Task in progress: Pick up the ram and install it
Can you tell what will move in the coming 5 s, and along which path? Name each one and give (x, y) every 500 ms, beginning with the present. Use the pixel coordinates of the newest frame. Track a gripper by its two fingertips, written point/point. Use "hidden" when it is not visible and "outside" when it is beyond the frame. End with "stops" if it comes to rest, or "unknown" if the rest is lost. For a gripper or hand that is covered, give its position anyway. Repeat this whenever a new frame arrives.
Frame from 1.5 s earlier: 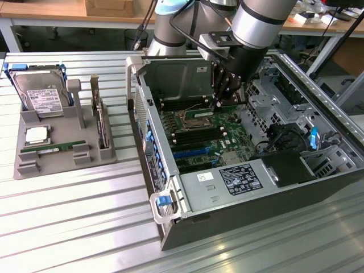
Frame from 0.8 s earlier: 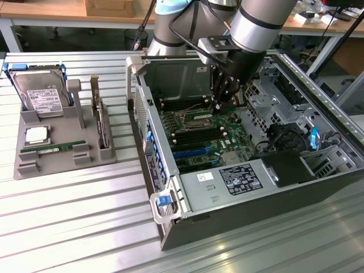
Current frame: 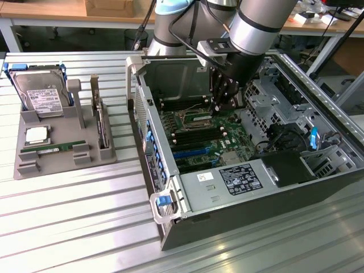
green RAM stick: (209, 115) (209, 116) (209, 117) (208, 118) (208, 119) (207, 120) (207, 121) (207, 122) (206, 123) stops
gripper: (213, 113)/(213, 114) (213, 114)/(213, 115) (212, 115)/(213, 115) (212, 116)/(212, 116) (211, 117)/(212, 118) (211, 118)/(211, 119) (211, 118)/(211, 119) (211, 119)/(211, 120) (210, 119)/(211, 120) (212, 121)/(212, 121) (211, 123)/(211, 124)

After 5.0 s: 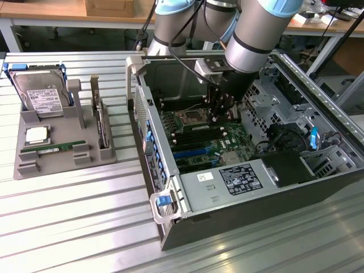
green RAM stick: (206, 126) (205, 127) (204, 129) (203, 131) (202, 132) (202, 133) (201, 134) stops
gripper: (211, 123)/(211, 124) (210, 125)/(210, 126) (209, 127)/(209, 128) (208, 128)/(208, 129) (206, 130)/(207, 131) stops

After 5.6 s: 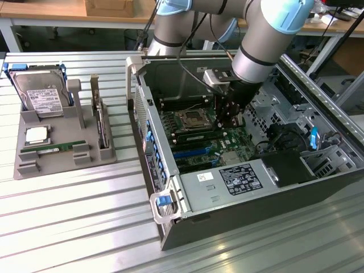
gripper: (214, 129)/(214, 129) (229, 127)/(229, 128) (236, 126)/(236, 126) (241, 116)/(241, 116) (241, 116)/(241, 116) (235, 117)/(235, 118) (229, 122)/(229, 122) (225, 127)/(225, 127) (223, 129)/(223, 129) stops

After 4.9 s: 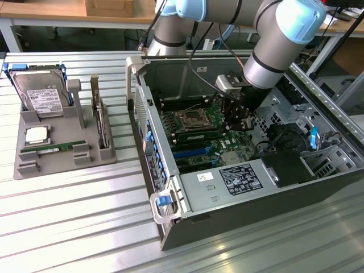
gripper: (223, 131)/(223, 131) (224, 132)/(224, 132) (222, 128)/(222, 128) (202, 131)/(202, 131) (185, 134)/(185, 134) (183, 136)/(183, 136) (183, 136)/(183, 136) (186, 133)/(186, 133) (195, 132)/(195, 132) (207, 130)/(207, 130) (216, 128)/(216, 128)

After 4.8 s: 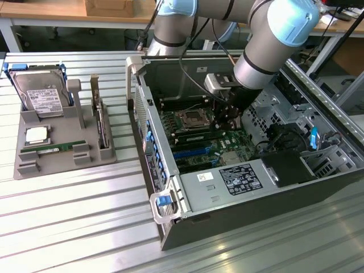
gripper: (213, 129)/(213, 129) (221, 127)/(221, 127) (231, 126)/(231, 126) (237, 117)/(237, 117) (238, 114)/(238, 114) (238, 114)/(238, 114) (239, 114)/(239, 114) stops

